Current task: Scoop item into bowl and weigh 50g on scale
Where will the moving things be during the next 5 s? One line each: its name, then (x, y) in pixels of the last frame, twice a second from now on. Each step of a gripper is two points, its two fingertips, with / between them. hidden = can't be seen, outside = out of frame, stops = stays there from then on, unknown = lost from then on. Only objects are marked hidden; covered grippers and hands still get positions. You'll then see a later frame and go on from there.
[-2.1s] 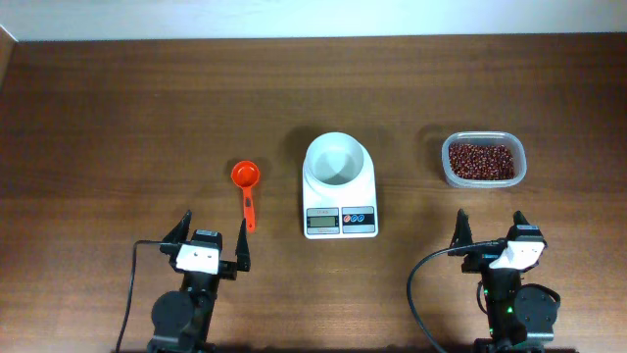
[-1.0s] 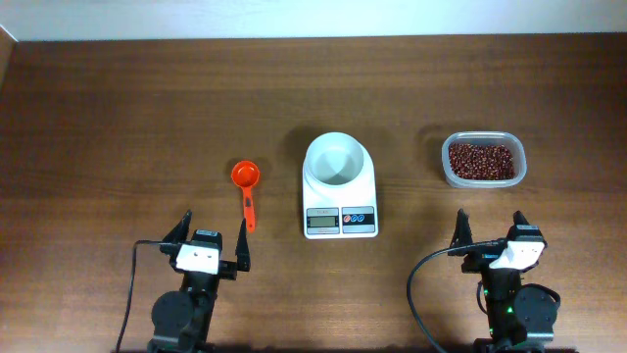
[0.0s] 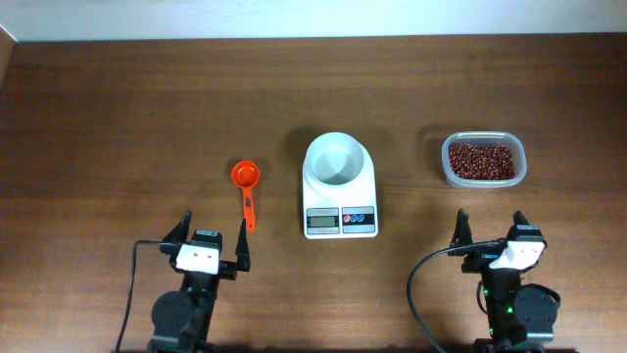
robot's left gripper: (191, 212)/(243, 219) (192, 214)/(246, 225) (250, 201)/(250, 201) (222, 201)/(267, 199) (224, 202)/(268, 200) (224, 200)/(268, 198) (223, 195)/(267, 192) (235, 204)/(259, 202) (244, 201)/(254, 200) (242, 204)/(255, 201) (239, 205)/(259, 200)

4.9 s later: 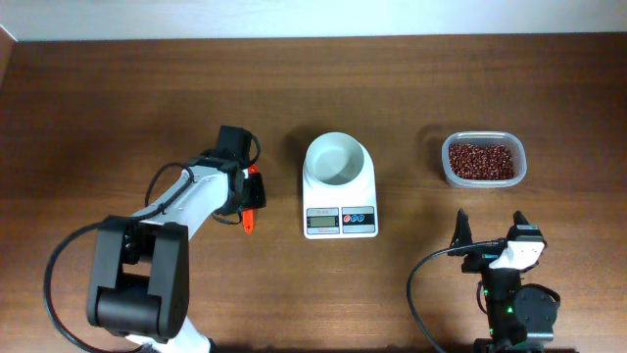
orange measuring scoop: (246, 192) (246, 192) (246, 190) (244, 190) (258, 179) (272, 168) (284, 159) (289, 162) (293, 164) (293, 164) (338, 155)
robot's left gripper: (240, 204)/(258, 200) (243, 204)/(255, 201) (238, 198)/(254, 194) (241, 196)/(253, 194) (250, 168)/(254, 165) (279, 172)/(281, 167) (287, 165)/(288, 159) (303, 173)/(304, 167) (303, 173)/(303, 166) (302, 173)/(303, 166) (294, 169)/(307, 143)
robot's right gripper: (462, 212)/(515, 213) (462, 212)/(515, 213) (462, 212)/(515, 213) (462, 212)/(515, 213) (462, 211)/(515, 212) (446, 199)/(496, 186) (357, 182)/(385, 176) (298, 179)/(315, 176) (301, 171)/(310, 170) (300, 175)/(308, 173) (327, 171)/(327, 171)

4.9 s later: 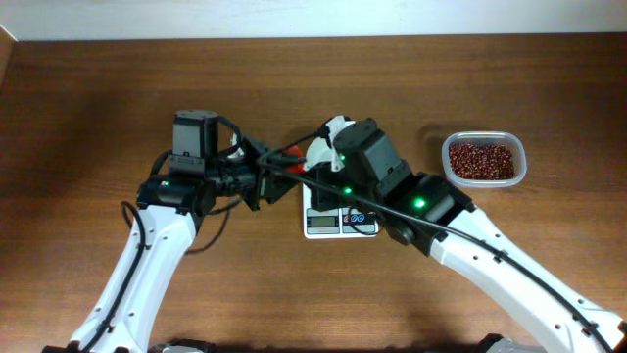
orange measuring scoop: (295, 164) (474, 134) (495, 158) stops
robot's left gripper: (300, 177)/(303, 159) (235, 142)/(281, 133) (259, 164)/(307, 167) (259, 164)/(307, 168) (305, 177)/(305, 177) (353, 217)/(353, 217) (351, 209)/(351, 209) (350, 214)/(350, 214) (348, 211)/(348, 211) (347, 214)/(347, 214) (348, 222)/(348, 222)
robot's right gripper: (308, 176)/(308, 176) (486, 136)/(486, 136) (501, 157)/(501, 157) (486, 154)/(512, 154) (480, 131)/(530, 132) stops

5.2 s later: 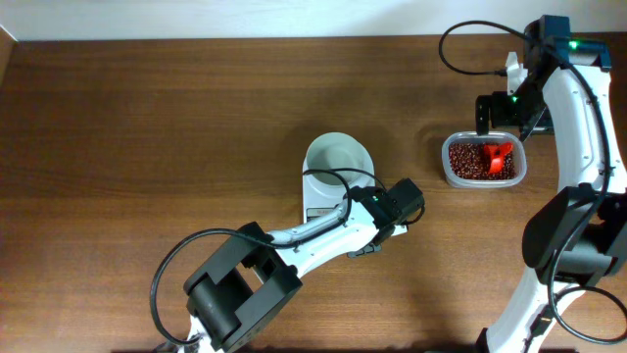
robot's left gripper: (350, 229)/(350, 229) (364, 195)/(364, 195) (206, 88)/(206, 88) (176, 186)/(223, 172) (176, 186)/(223, 172) (175, 186)/(222, 172) (175, 186)/(222, 172) (225, 175)/(273, 179) (286, 197)/(335, 206) stops
robot's right gripper: (480, 131)/(530, 132) (480, 131)/(530, 132) (481, 131)/(530, 131) (481, 131)/(530, 131) (481, 132)/(531, 132) (482, 158)/(509, 160) (493, 153)/(501, 153) (496, 152)/(497, 152) (496, 153)/(496, 153) (495, 157)/(495, 157) (508, 157)/(508, 158)

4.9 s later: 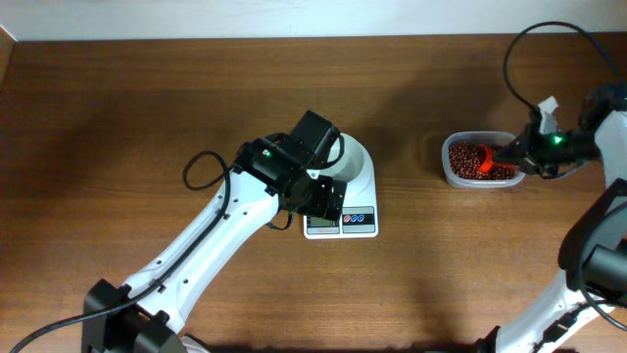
orange measuring scoop: (490, 160) (504, 161) (491, 161) (493, 161) (505, 145) (488, 137) (426, 143) (364, 148) (361, 143) (351, 140) (347, 140)
robot's right gripper: (497, 158)/(497, 158) (515, 159)/(515, 160) (481, 161)/(482, 161) (498, 162)/(498, 163) (518, 155)/(518, 155) (501, 134)/(500, 134) (404, 141)/(404, 141) (375, 152)/(375, 152) (365, 147)/(366, 147) (356, 145)/(356, 144) (356, 146)/(356, 146)

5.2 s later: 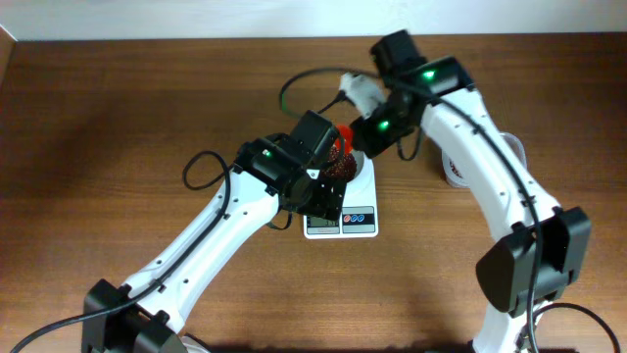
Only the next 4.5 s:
orange measuring scoop: (348, 140) (450, 125) (469, 138) (489, 151) (473, 154) (431, 145) (388, 137) (354, 130) (356, 131) (378, 127)
robot's right gripper: (356, 146)/(356, 146) (458, 127)/(458, 127) (497, 129)/(497, 130) (499, 145)/(500, 146) (502, 157)/(502, 157) (507, 149)/(507, 149) (378, 144)/(378, 144) (363, 136)/(363, 136) (365, 136)/(365, 136) (367, 133)/(367, 132)

